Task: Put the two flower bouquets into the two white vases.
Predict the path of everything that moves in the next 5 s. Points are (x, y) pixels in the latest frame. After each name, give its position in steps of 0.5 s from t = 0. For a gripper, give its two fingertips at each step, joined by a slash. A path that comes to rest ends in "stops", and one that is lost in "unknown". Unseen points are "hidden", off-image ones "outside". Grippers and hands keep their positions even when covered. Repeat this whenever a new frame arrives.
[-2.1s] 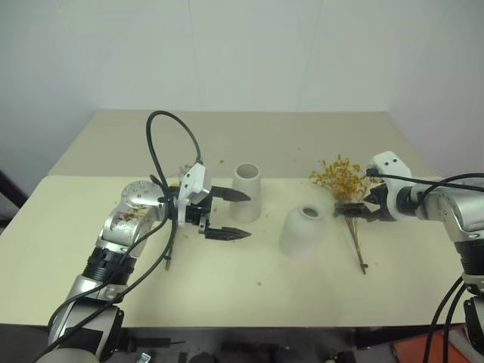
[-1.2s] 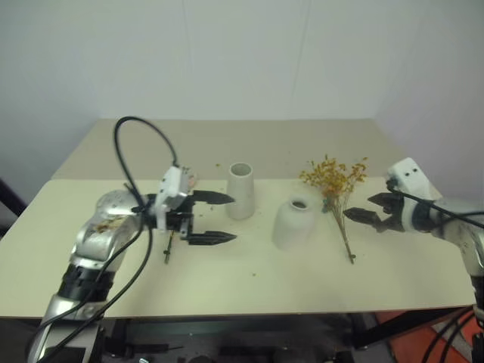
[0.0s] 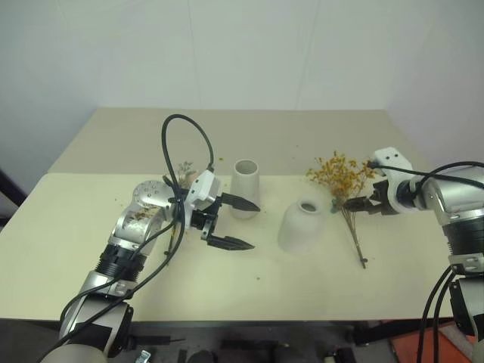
yellow flower bouquet: (345, 198) (345, 198) (353, 171) (375, 131) (426, 79) (399, 80) (366, 111) (352, 135) (347, 163) (341, 176) (340, 176)
left gripper: (261, 210)/(255, 247) (262, 210)/(256, 247) (258, 207)/(253, 244) (254, 204)/(250, 240) (250, 204)/(248, 240) (250, 202)/(249, 237) (247, 205)/(247, 240) (246, 205)/(246, 240) (245, 204)/(245, 239) (229, 198)/(236, 228) (174, 190)/(201, 200)
right gripper: (343, 205)/(366, 197) (334, 215)/(352, 206) (344, 199)/(353, 195) (359, 167)/(364, 165) (374, 121)/(379, 121) (342, 124)/(347, 123) (314, 159)/(318, 158) (302, 177)/(311, 172) (296, 195)/(327, 182) (314, 227)/(341, 203) (320, 267)/(331, 230)

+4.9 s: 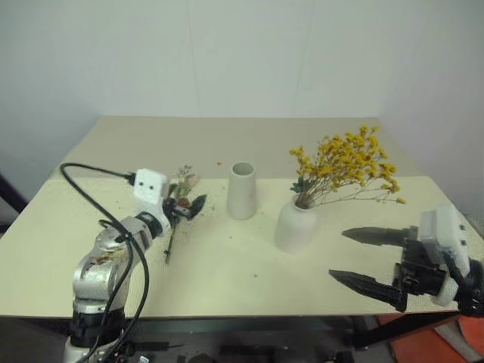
yellow flower bouquet: (339, 176) (344, 176) (349, 177) (352, 177) (353, 178) (355, 178) (352, 178) (355, 180) (351, 178) stops
mixed bouquet with pine cone: (179, 208) (179, 208) (187, 205) (190, 205) (191, 205) (186, 202) (174, 163) (154, 67) (202, 61) (217, 71) (235, 82)
left gripper: (177, 184)/(206, 194) (160, 217)/(177, 222) (170, 216)/(189, 224) (180, 203)/(199, 207) (188, 216)/(206, 219) (182, 214)/(187, 216) (177, 183)/(181, 184) (175, 97)/(179, 98) (216, 91)/(219, 93) (230, 103)/(233, 105) (246, 113)/(248, 116)
right gripper: (329, 271)/(341, 233) (282, 251)/(291, 219) (269, 247)/(278, 215) (272, 250)/(282, 218) (275, 246)/(286, 216) (274, 246)/(286, 216) (270, 245)/(284, 216) (256, 236)/(276, 206) (249, 238)/(274, 210) (247, 231)/(274, 207) (248, 230)/(276, 208)

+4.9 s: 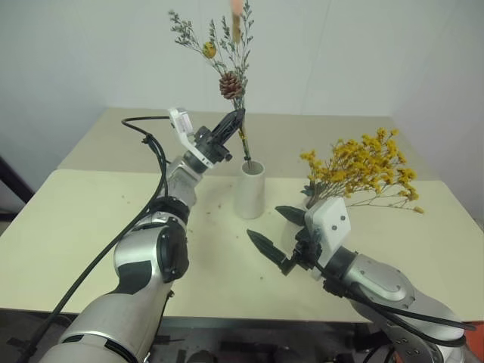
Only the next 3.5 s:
mixed bouquet with pine cone: (231, 77) (255, 103) (262, 124) (257, 143) (257, 148) stops
left gripper: (243, 108)/(245, 111) (259, 133)/(261, 136) (257, 143)/(265, 150) (234, 144)/(249, 161) (188, 165)/(204, 188) (171, 178)/(187, 202) (178, 182)/(192, 205) (183, 185)/(196, 207)
right gripper: (247, 230)/(275, 207) (254, 230)/(282, 210) (257, 230)/(285, 212) (258, 233)/(285, 215) (327, 245)/(351, 220) (372, 259)/(392, 231) (380, 268)/(400, 240) (380, 271)/(401, 242)

